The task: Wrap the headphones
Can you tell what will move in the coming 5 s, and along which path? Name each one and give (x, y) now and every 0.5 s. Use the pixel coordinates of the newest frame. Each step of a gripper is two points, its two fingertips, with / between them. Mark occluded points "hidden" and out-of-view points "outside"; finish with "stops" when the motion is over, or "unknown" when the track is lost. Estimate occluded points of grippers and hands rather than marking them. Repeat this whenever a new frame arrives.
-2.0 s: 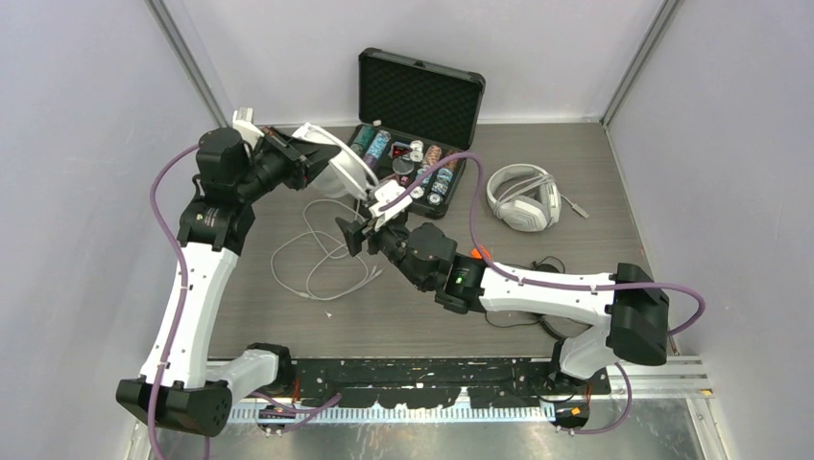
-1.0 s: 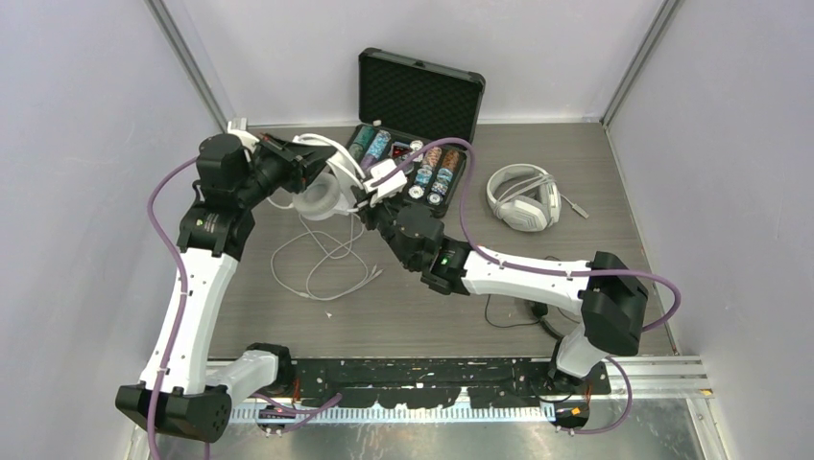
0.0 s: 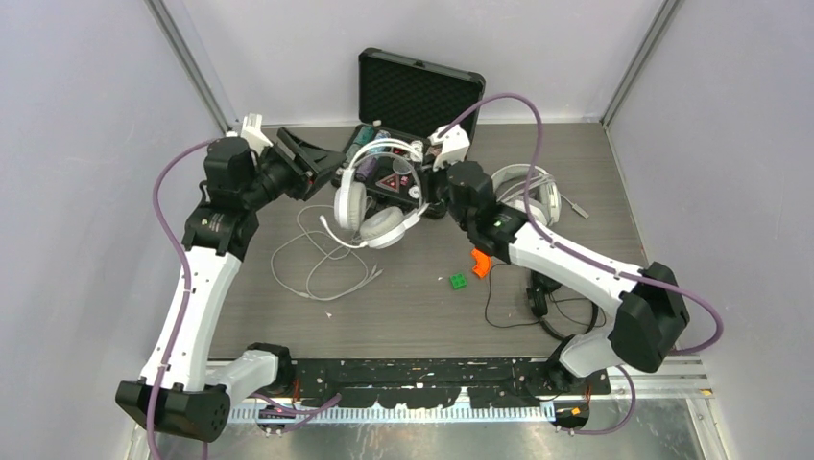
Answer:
white headphones with microphone: (378, 197) (392, 235) (392, 250) (389, 254) (386, 251) (368, 226) (351, 195) (356, 160) (371, 158) (379, 146) (388, 166)
robot's left gripper: (336, 172)/(344, 156) (346, 163)/(372, 176) (362, 176)/(381, 209) (380, 181)/(392, 210) (389, 191)/(392, 200) (368, 199)/(369, 201) (299, 161)/(301, 161) (296, 136)/(299, 135) (319, 139)/(321, 139) (331, 123)/(333, 122) (351, 129)/(352, 129)
robot's right gripper: (418, 171)/(424, 169) (422, 193)/(426, 190) (415, 204)/(417, 202) (410, 205)/(413, 203) (412, 207)/(414, 205) (415, 189)/(437, 180) (420, 216)/(438, 198) (415, 238)/(430, 208) (398, 242)/(407, 213) (388, 246)/(393, 224) (388, 233)/(388, 232)

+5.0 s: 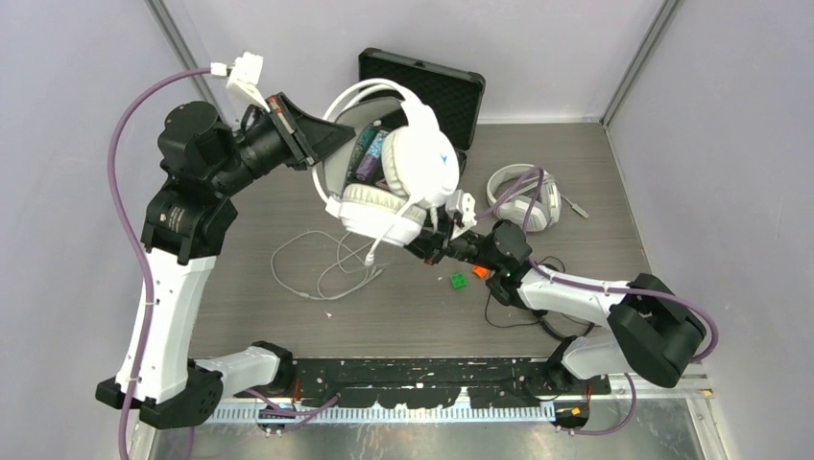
white headphones with microphone: (388, 166) (384, 222) (376, 257) (366, 272) (358, 268) (357, 261) (355, 244) (352, 223) (350, 203) (347, 188) (342, 175)
robot's left gripper: (352, 130)/(353, 130) (375, 172)/(376, 172) (370, 214)/(372, 215) (360, 225)/(361, 227) (338, 209)/(340, 211) (332, 204)/(333, 206) (322, 189)/(324, 191) (306, 176)/(308, 178) (292, 170)/(295, 171) (280, 167)/(283, 167) (282, 166)/(284, 166)
robot's right gripper: (388, 232)/(388, 232) (382, 217)/(382, 217) (394, 212)/(394, 212) (411, 216)/(411, 216) (420, 233)/(420, 232) (406, 238)/(406, 238) (384, 232)/(385, 231) (372, 213)/(372, 213) (352, 219)/(352, 218) (335, 229)/(334, 229) (329, 227)/(329, 226)

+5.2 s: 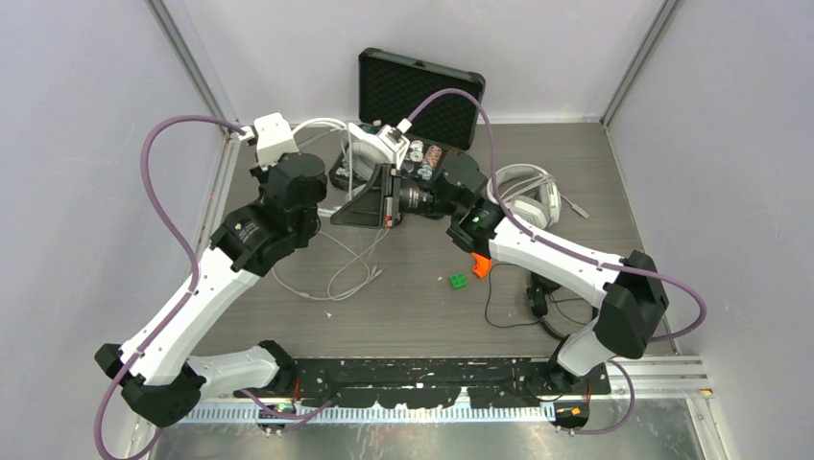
white headphones with microphone: (341, 170) (344, 161) (348, 153) (355, 147) (360, 140) (363, 136) (364, 135) (365, 135) (380, 154) (394, 175) (391, 215)
robot's left gripper: (282, 167)/(285, 166) (288, 167)/(291, 166) (290, 161)/(292, 160) (296, 159)/(298, 157) (302, 152)/(304, 150) (307, 151)/(309, 149) (309, 151)/(310, 149) (312, 150)/(313, 148) (320, 145)/(322, 144) (335, 153)/(338, 153) (350, 163)/(352, 164)
robot's right gripper: (330, 221)/(330, 219) (331, 225)/(333, 221) (335, 231)/(337, 226) (341, 247)/(346, 238) (345, 256)/(351, 240) (344, 252)/(354, 231) (340, 239)/(349, 217) (335, 231)/(336, 229) (365, 207)/(365, 207) (397, 194)/(397, 194) (413, 192)/(414, 192)

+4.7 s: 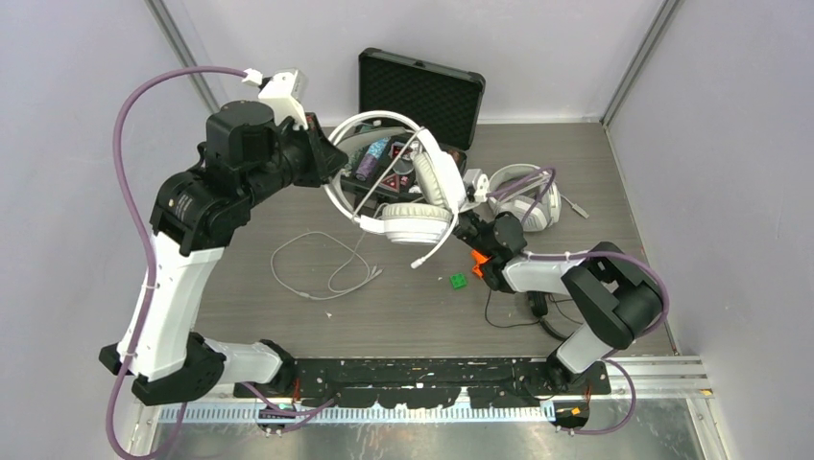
white headphones with microphone: (397, 182) (387, 232) (375, 248) (369, 248) (368, 242) (362, 230) (355, 215) (351, 198) (347, 177) (353, 177) (356, 171)
robot's left gripper: (344, 156)/(346, 156) (366, 192)/(368, 193) (367, 188)/(368, 191) (362, 183)/(363, 186) (363, 176)/(363, 178) (349, 166)/(351, 168) (316, 159)/(318, 161) (298, 165)/(301, 166) (287, 166)/(290, 166) (295, 176)/(298, 175) (301, 180)/(303, 179)
robot's right gripper: (402, 193)/(402, 192) (415, 208)/(415, 207) (417, 242)/(417, 242) (415, 257)/(415, 256) (410, 254)/(410, 254) (399, 236)/(399, 236) (386, 205)/(385, 205) (367, 206)/(367, 206) (346, 218)/(347, 217) (329, 201)/(330, 201) (319, 209)/(320, 208)

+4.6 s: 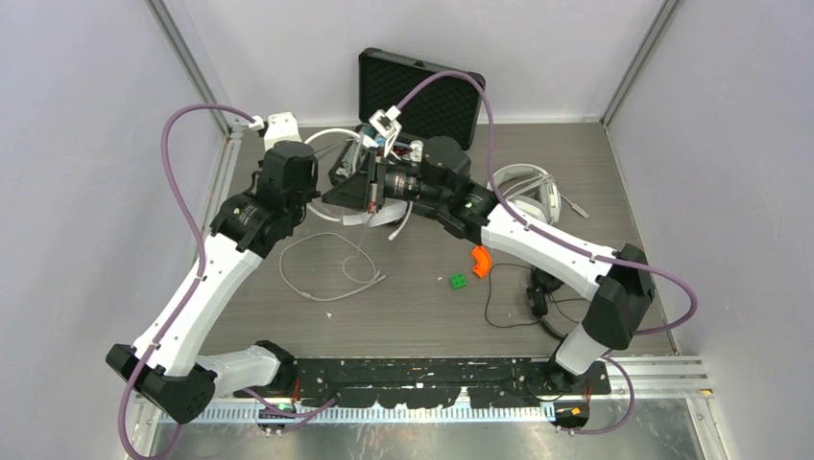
white headphones with microphone: (356, 179) (357, 167) (357, 156) (357, 145) (355, 136) (354, 125) (354, 119) (356, 115) (358, 112) (361, 111) (365, 112)
grey headphone cable: (337, 247) (338, 244) (338, 242) (338, 240) (338, 236) (341, 234) (342, 231) (343, 229) stops
robot's left gripper: (298, 177)/(300, 176) (302, 179)/(305, 178) (302, 169)/(304, 168) (300, 159)/(303, 158) (299, 154)/(301, 152) (300, 144)/(302, 142) (302, 139)/(304, 137) (305, 138)/(307, 137) (307, 133)/(309, 131) stops
robot's right gripper: (322, 200)/(323, 200) (323, 214)/(325, 213) (329, 214)/(330, 212) (336, 231)/(339, 228) (342, 233)/(344, 231) (340, 231)/(343, 227) (342, 240)/(347, 233) (339, 248)/(346, 238) (335, 256)/(342, 245) (328, 255)/(335, 244) (331, 248)/(332, 247)

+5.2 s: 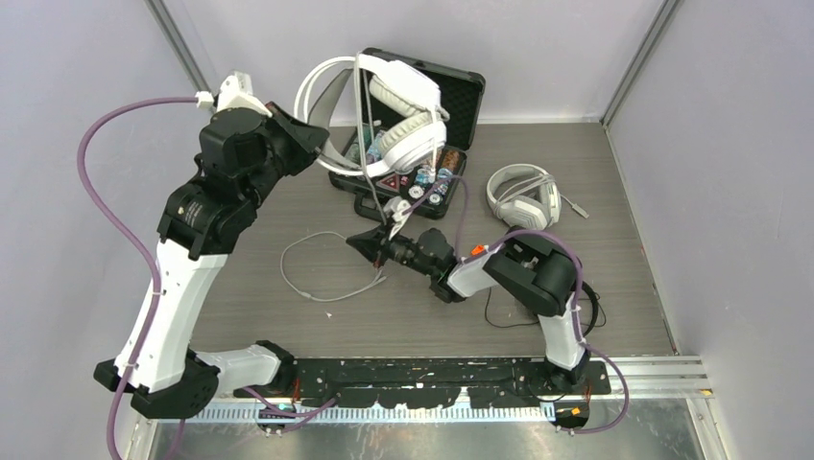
white headphones with microphone: (374, 117) (395, 171) (387, 219) (361, 244) (353, 241) (351, 230) (350, 218) (351, 201) (354, 175) (356, 155) (358, 143)
grey headphone cable: (348, 225) (356, 233) (362, 236) (373, 245) (374, 247) (372, 246) (372, 245) (375, 241) (378, 245) (379, 241) (376, 233)
robot's left gripper: (324, 132)/(326, 131) (355, 150)/(357, 150) (351, 180)/(353, 182) (337, 190)/(338, 193) (335, 179)/(336, 181) (326, 168)/(328, 171) (317, 167)/(319, 169) (304, 167)/(307, 168) (297, 161)/(300, 161) stops
robot's right gripper: (348, 238)/(348, 238) (389, 199)/(389, 199) (394, 205)/(394, 205) (413, 221)/(413, 221) (415, 231)/(415, 231) (405, 225)/(405, 225) (391, 202)/(391, 202) (364, 197)/(364, 197) (347, 204)/(347, 204) (338, 214)/(338, 213) (335, 223)/(336, 222)

